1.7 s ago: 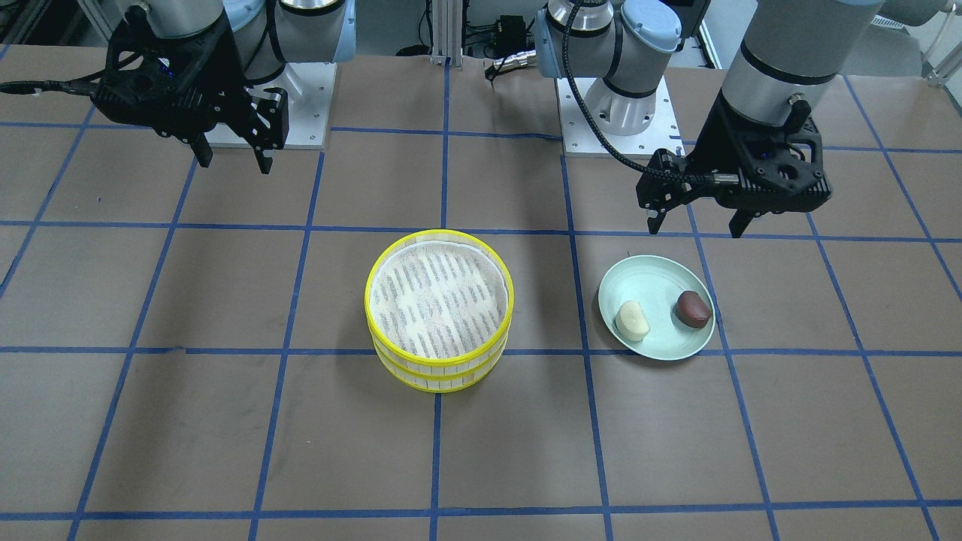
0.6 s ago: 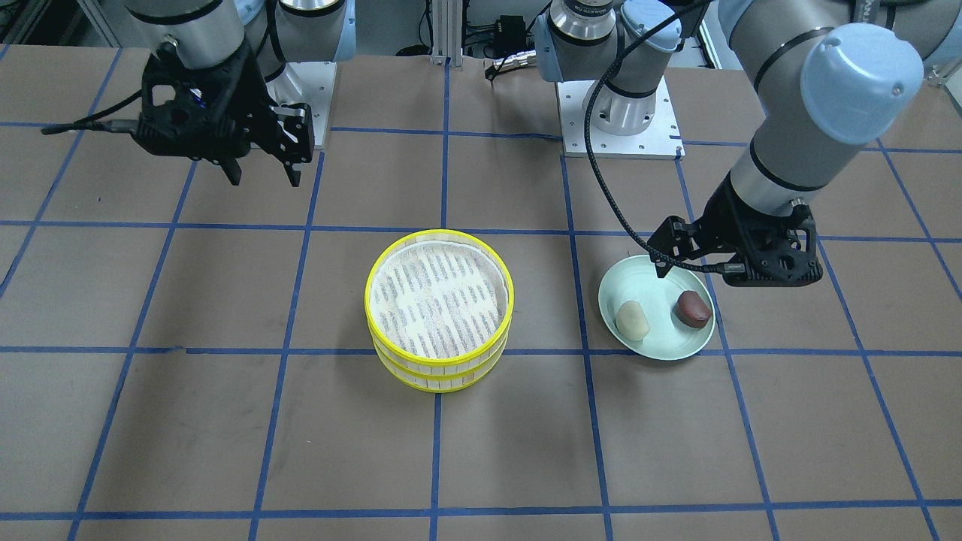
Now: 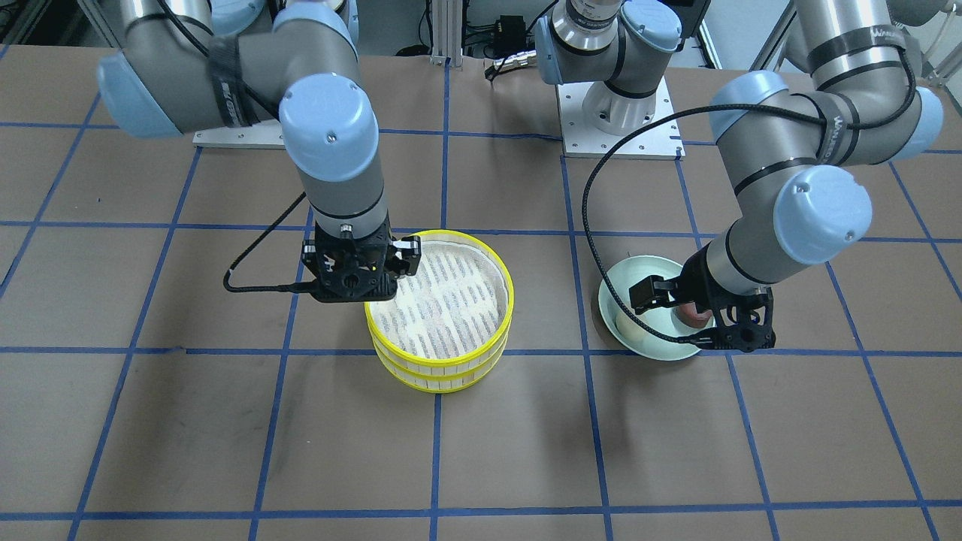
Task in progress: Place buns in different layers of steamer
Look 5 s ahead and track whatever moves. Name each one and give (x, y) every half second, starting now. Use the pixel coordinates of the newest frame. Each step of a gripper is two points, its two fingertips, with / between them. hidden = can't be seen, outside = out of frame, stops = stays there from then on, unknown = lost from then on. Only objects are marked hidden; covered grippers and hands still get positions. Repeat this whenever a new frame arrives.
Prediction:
yellow-rimmed steamer layer: (439, 304) (420, 302) (402, 301) (355, 300) (278, 299) (264, 297) (266, 294) (270, 293) (300, 293) (341, 292) (383, 294)
white bun: (633, 320) hidden hidden hidden (625, 338) (560, 337) (490, 335) hidden hidden hidden (443, 344)
robot's left gripper: (694, 306)/(638, 308) (666, 315)/(618, 317) (651, 316)/(611, 318) (643, 322)/(632, 323) (637, 332)/(630, 334) (548, 342)/(544, 343) (477, 333)/(473, 334) (462, 315)/(435, 319) (480, 309)/(428, 317) (519, 318)/(465, 326) (661, 320)/(605, 324)
robot's right gripper: (393, 279)/(349, 281) (392, 308)/(363, 310) (360, 309)/(354, 309) (260, 300)/(254, 300) (188, 304)/(182, 304) (186, 301)/(180, 302) (190, 299)/(184, 299) (193, 298)/(187, 298) (215, 295)/(209, 295) (242, 290)/(236, 291) (315, 286)/(309, 286)

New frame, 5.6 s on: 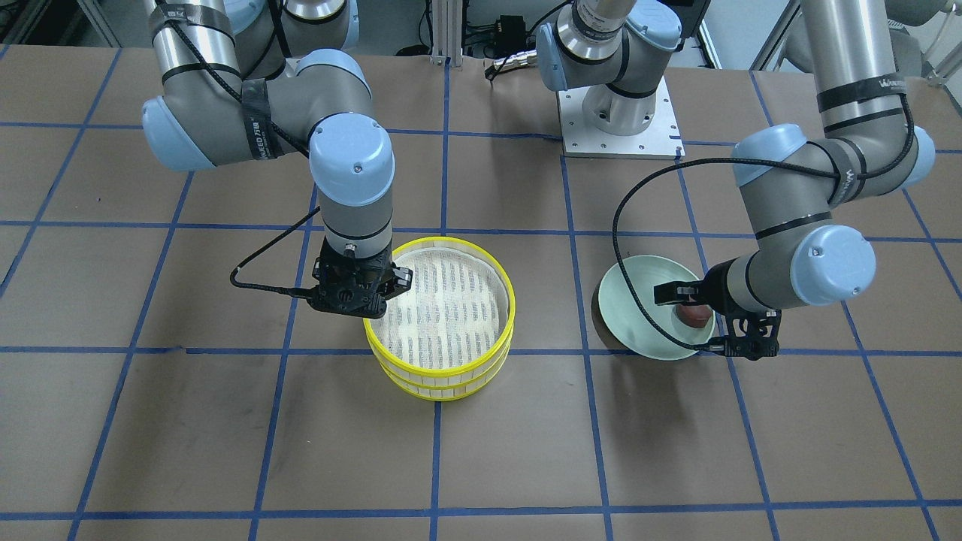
brown bun: (693, 308) (693, 312) (694, 315) (696, 319) (691, 321) (617, 314) (559, 303) (524, 288) (490, 272) (467, 261) (467, 261)
robot's left gripper: (710, 300)/(660, 300) (706, 300)/(658, 300) (701, 306)/(662, 306) (691, 311)/(681, 312) (697, 317)/(692, 318) (641, 316)/(637, 317) (526, 300)/(521, 301) (464, 281)/(458, 282) (473, 277)/(438, 283) (535, 287)/(478, 293) (683, 270)/(614, 271)
robot's right gripper: (369, 302)/(364, 302) (371, 304)/(366, 303) (375, 300)/(370, 300) (384, 304)/(356, 301) (361, 237)/(308, 232) (339, 166)/(280, 161) (279, 175)/(218, 169) (292, 164)/(214, 158) stops

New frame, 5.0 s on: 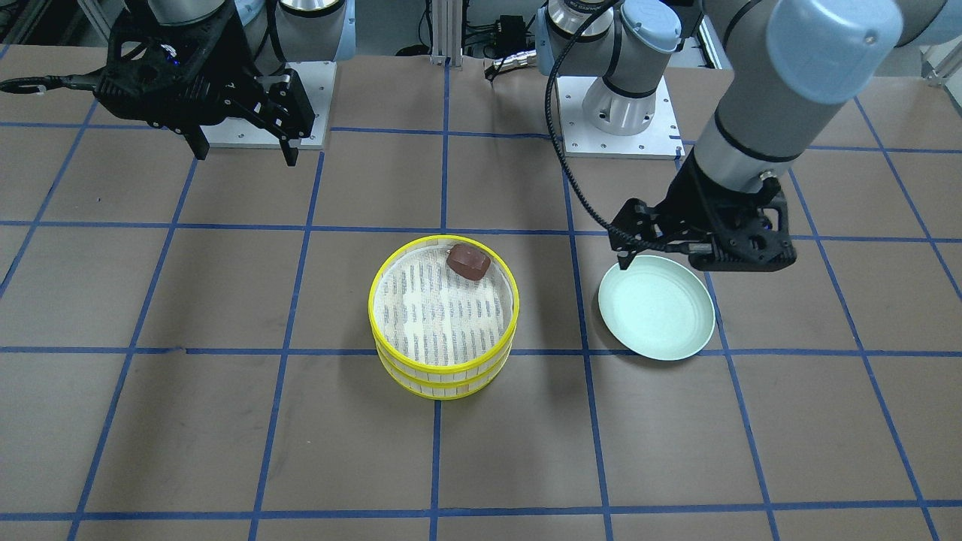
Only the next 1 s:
robot's left gripper: (690, 265)/(620, 265) (753, 187)/(676, 187) (752, 168)/(673, 168)

